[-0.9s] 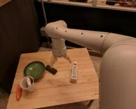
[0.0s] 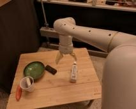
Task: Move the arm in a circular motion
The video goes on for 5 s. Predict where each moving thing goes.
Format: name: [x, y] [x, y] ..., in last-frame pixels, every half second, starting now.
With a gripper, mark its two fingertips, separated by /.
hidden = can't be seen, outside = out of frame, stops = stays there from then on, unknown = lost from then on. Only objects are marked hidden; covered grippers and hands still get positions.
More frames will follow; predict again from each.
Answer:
robot's right gripper: [74, 61]/[57, 65] [82, 61]/[65, 63] [89, 67]/[71, 68] [82, 74]/[63, 77] [76, 75]/[58, 80] [69, 71]/[51, 77] [68, 66]/[50, 72] [67, 62]/[50, 69] [73, 57]/[58, 63] [80, 60]/[65, 65] [83, 64]/[67, 68]

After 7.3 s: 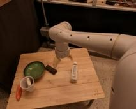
robot's right gripper: [70, 60]/[56, 68] [80, 61]/[65, 66] [95, 71]/[79, 74] [100, 84]/[83, 89] [85, 91]/[68, 100] [65, 85]/[49, 98] [53, 77]/[38, 88] [56, 72]/[41, 82] [56, 68]/[42, 76] [57, 64]/[44, 72] [59, 62]/[46, 68]

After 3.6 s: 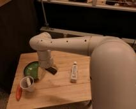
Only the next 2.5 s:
robot's right gripper: [55, 71]/[41, 81] [56, 67]/[43, 75] [57, 64]/[44, 72] [59, 61]/[47, 67] [60, 59]/[47, 65] [63, 59]/[50, 64]

